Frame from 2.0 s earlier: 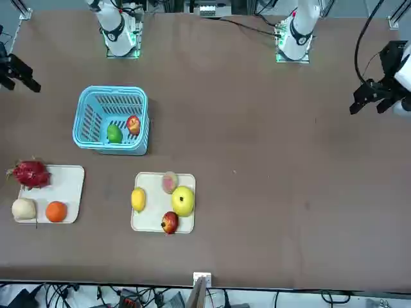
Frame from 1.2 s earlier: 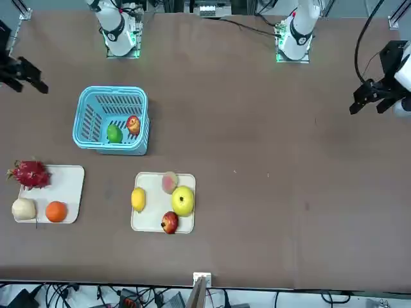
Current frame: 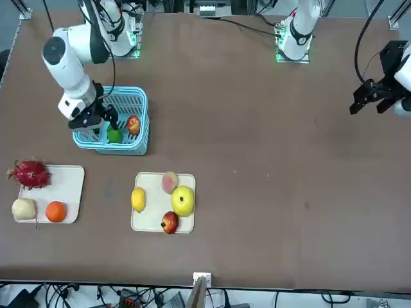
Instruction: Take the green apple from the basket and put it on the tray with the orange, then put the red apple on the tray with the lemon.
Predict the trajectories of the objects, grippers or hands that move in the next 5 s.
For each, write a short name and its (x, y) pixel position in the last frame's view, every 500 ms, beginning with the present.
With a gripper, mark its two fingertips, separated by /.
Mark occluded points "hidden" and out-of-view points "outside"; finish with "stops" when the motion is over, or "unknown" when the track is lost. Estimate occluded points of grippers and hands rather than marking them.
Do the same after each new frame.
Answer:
green apple: (114, 134) (114, 134) (114, 134) (114, 134) (114, 134) (114, 134) (113, 132) (110, 128) (107, 124) (85, 117) (67, 147)
left gripper: (116, 128)/(97, 132) (120, 128)/(103, 133) (122, 128)/(105, 134) (121, 129)/(105, 136) (122, 130)/(106, 137) (122, 131)/(107, 138) (120, 129)/(105, 135) (116, 125)/(102, 130) (112, 121)/(98, 125) (93, 116)/(76, 118) (73, 146)/(59, 144)

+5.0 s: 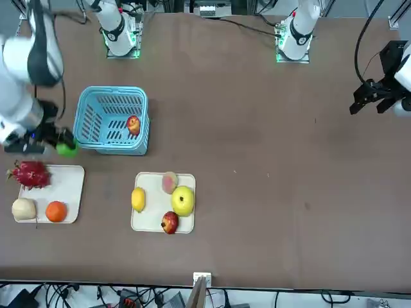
green apple: (67, 147) (59, 175) (61, 181) stops
left gripper: (73, 146)/(59, 144) (65, 175)/(55, 169) (67, 181)/(58, 175) (66, 182)/(58, 175) (53, 179)/(45, 169) (60, 156)/(52, 146) (74, 126)/(66, 117) (113, 122)/(107, 113) (127, 121)/(122, 113) (131, 120)/(126, 113) (134, 120)/(129, 112)

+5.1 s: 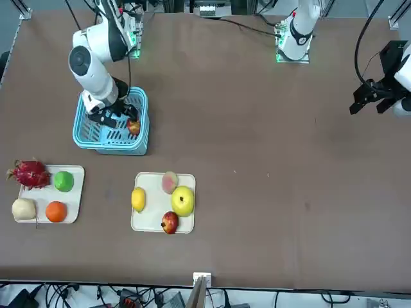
red apple: (134, 125) (134, 125) (134, 125) (134, 125) (134, 125) (133, 125) (133, 127) (131, 125) (124, 116) (119, 114) (121, 136)
left gripper: (135, 120)/(130, 112) (139, 121)/(131, 115) (139, 123)/(130, 117) (139, 124)/(129, 119) (139, 125)/(128, 122) (139, 126)/(128, 123) (139, 125)/(127, 125) (138, 123)/(125, 123) (132, 114)/(118, 114) (127, 111)/(112, 110) (130, 133)/(114, 132)

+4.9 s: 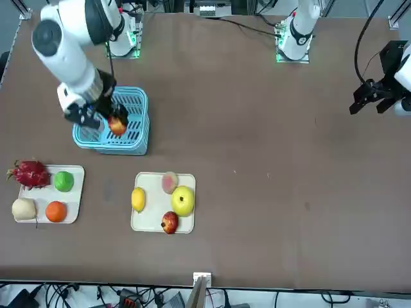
red apple: (118, 125) (132, 168) (143, 182) (147, 187) (151, 190) (152, 190) stops
left gripper: (126, 123)/(110, 121) (141, 166)/(125, 165) (151, 181)/(136, 179) (156, 186)/(141, 184) (160, 189)/(145, 187) (162, 190)/(145, 187) (156, 189)/(140, 184) (130, 181)/(117, 174) (89, 159)/(76, 151) (57, 137)/(31, 134) (44, 108)/(18, 105)

